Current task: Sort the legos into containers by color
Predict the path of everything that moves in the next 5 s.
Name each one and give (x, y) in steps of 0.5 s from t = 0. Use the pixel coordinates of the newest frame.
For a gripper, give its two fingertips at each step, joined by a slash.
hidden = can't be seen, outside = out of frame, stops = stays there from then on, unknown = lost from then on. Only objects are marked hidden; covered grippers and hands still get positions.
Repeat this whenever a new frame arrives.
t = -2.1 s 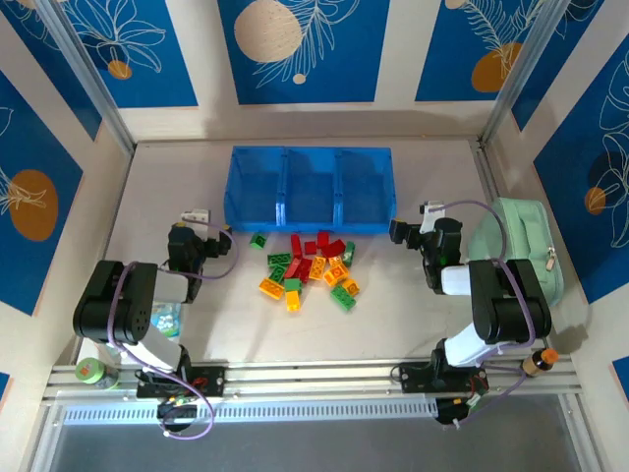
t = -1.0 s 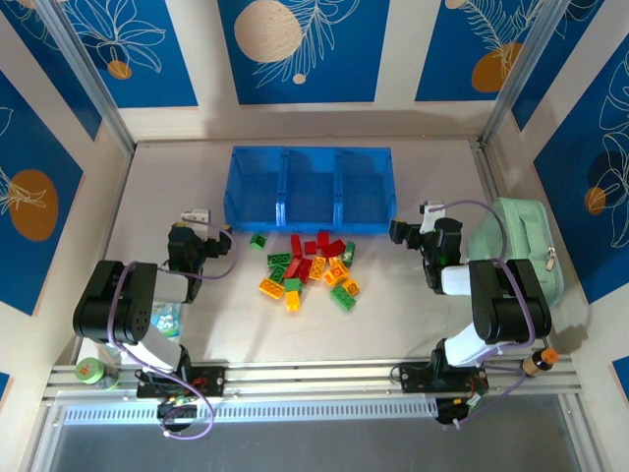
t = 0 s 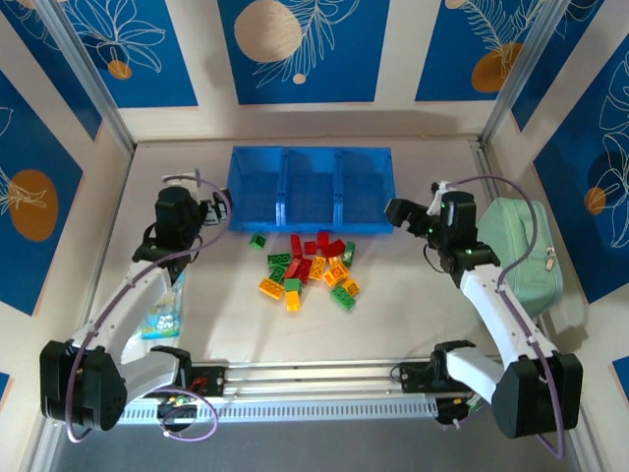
small green lego brick: (258, 241) (258, 241) (258, 241) hidden hidden hidden hidden (307, 181) (302, 193) (302, 193) hidden
robot's left gripper: (188, 196)/(222, 192) (233, 240)/(261, 239) (247, 241)/(269, 240) (253, 239)/(271, 238) (257, 238)/(268, 237) (253, 233)/(265, 233) (288, 181)/(299, 182) (299, 170)/(320, 172) (290, 171)/(317, 176) (249, 237)/(276, 240) (236, 257)/(262, 258)
robot's right gripper: (394, 205)/(424, 215) (365, 228)/(391, 232) (364, 232)/(389, 235) (363, 232)/(387, 235) (364, 233)/(387, 236) (363, 233)/(386, 235) (363, 234)/(385, 236) (363, 241)/(385, 243) (350, 244)/(373, 244) (321, 243)/(344, 242) (316, 239)/(335, 237)

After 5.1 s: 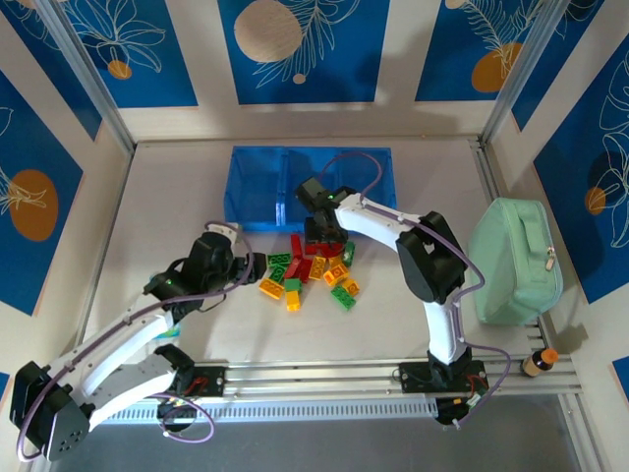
small red lego brick: (322, 241) (322, 242) hidden hidden (361, 191) stops
robot's left gripper: (235, 257)/(261, 259) (233, 259)/(259, 260) (236, 261)/(262, 262) (240, 264)/(265, 266) (252, 268)/(276, 270) (255, 273)/(278, 272) (256, 287)/(279, 286) (258, 288)/(276, 287) (258, 287)/(269, 286) (253, 284)/(261, 284) (247, 206)/(254, 204)
robot's right gripper: (316, 239)/(335, 237) (320, 241)/(329, 240) (338, 214)/(349, 213) (371, 187)/(380, 188) (355, 181)/(377, 182) (358, 215)/(381, 216) (359, 228)/(381, 229) stops

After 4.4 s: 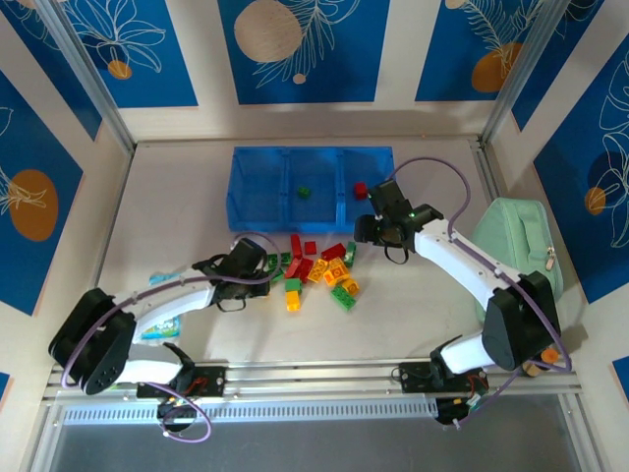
small yellow lego brick: (293, 301) (293, 301) (293, 301) (293, 301) (293, 301) (293, 301) (293, 301) hidden hidden (255, 186) hidden
robot's left gripper: (255, 285)/(263, 285) (249, 225)/(257, 224) (243, 172)/(268, 169) (262, 199)/(290, 203) (273, 272)/(299, 277) (280, 291)/(302, 294) (288, 298)/(298, 300) (285, 280)/(295, 282) (254, 199)/(264, 198) (252, 185)/(261, 185) (252, 191)/(276, 192)
robot's right gripper: (363, 232)/(385, 234) (362, 230)/(383, 232) (355, 243)/(377, 243) (353, 248)/(375, 248) (351, 249)/(373, 249) (354, 255)/(375, 255) (354, 255)/(375, 255) (355, 255)/(376, 255) (358, 254)/(378, 254) stops

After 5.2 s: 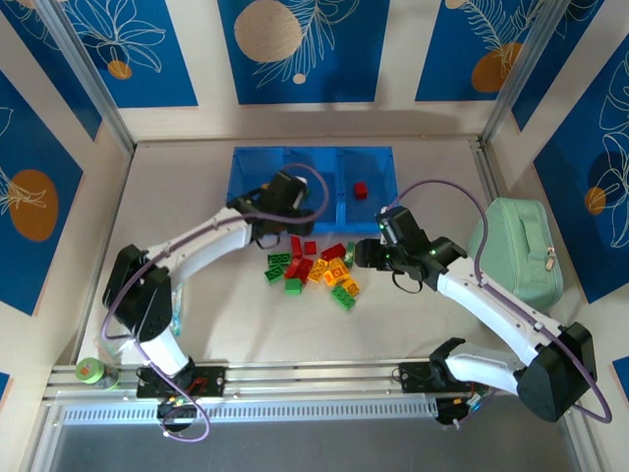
rounded yellow lego brick: (336, 274) (336, 274) hidden hidden (319, 226) hidden (252, 190) stops
robot's left gripper: (282, 215)/(305, 220) (329, 254)/(348, 267) (330, 268)/(347, 281) (332, 274)/(342, 282) (323, 251)/(331, 257) (263, 190)/(273, 191) (242, 176)/(259, 175) (248, 179)/(273, 181) (255, 246)/(278, 248) (248, 253)/(271, 255) (242, 261)/(266, 262)
robot's right gripper: (362, 253)/(383, 253) (375, 249)/(397, 252) (383, 249)/(405, 254) (383, 248)/(404, 253) (384, 250)/(404, 255) (383, 253)/(403, 258) (383, 252)/(403, 258) (382, 253)/(401, 258) (352, 258)/(371, 259) (322, 265)/(338, 265) (316, 273)/(332, 274)

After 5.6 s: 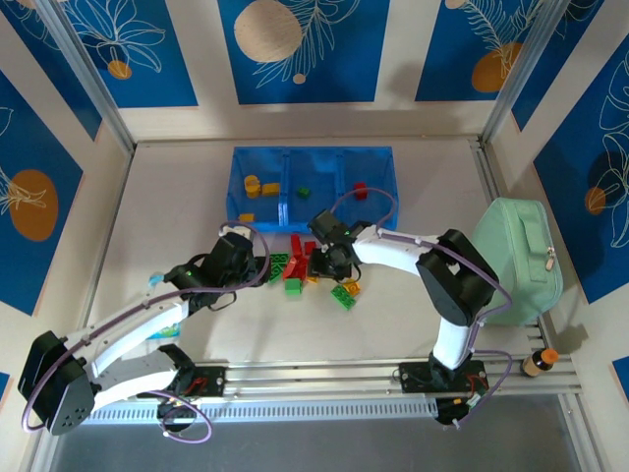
long yellow lego brick: (317, 270) (319, 271) (321, 272) hidden hidden (262, 202) stops
robot's left gripper: (242, 263)/(265, 264) (242, 262)/(265, 263) (241, 260)/(264, 261) (239, 260)/(262, 261) (233, 259)/(255, 260) (223, 254)/(246, 256) (234, 261)/(257, 264) (255, 277)/(277, 280) (260, 279)/(281, 283) (257, 274)/(278, 279) (263, 276)/(278, 280)
robot's right gripper: (315, 274)/(327, 275) (324, 275)/(340, 275) (318, 273)/(334, 272) (321, 273)/(330, 271) (283, 222)/(293, 220) (261, 193)/(270, 191) (266, 201)/(288, 197) (303, 227)/(324, 225) (336, 243)/(356, 245) stops

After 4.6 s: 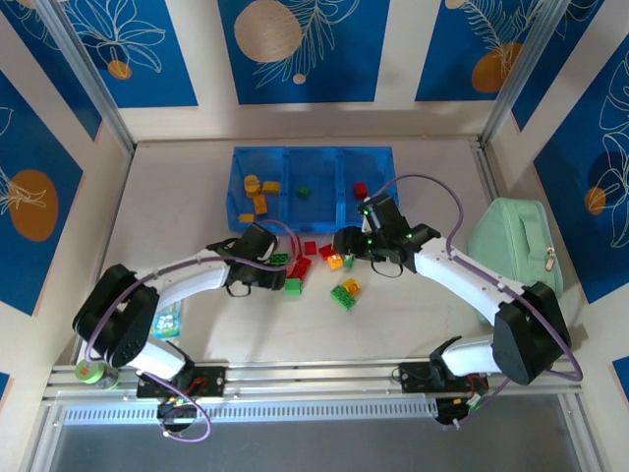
narrow green lego brick: (350, 255) (350, 255) (350, 255) (350, 255) (350, 255) (350, 255) (350, 255) (351, 255) (349, 246) (337, 222) (326, 208)
robot's left gripper: (258, 274)/(278, 278) (264, 276)/(276, 279) (269, 267)/(278, 269) (289, 231)/(299, 233) (302, 192)/(321, 196) (287, 207)/(310, 213) (260, 249)/(282, 254) (251, 260)/(273, 264) (250, 260)/(271, 263) (246, 276)/(266, 277) (251, 284)/(271, 286)
robot's right gripper: (339, 244)/(357, 247) (338, 244)/(356, 247) (342, 246)/(360, 250) (354, 244)/(371, 249) (365, 249)/(382, 255) (361, 258)/(379, 262) (347, 245)/(363, 247) (347, 253)/(362, 254) (350, 255)/(358, 255) (332, 208)/(341, 207) (317, 197)/(340, 195)

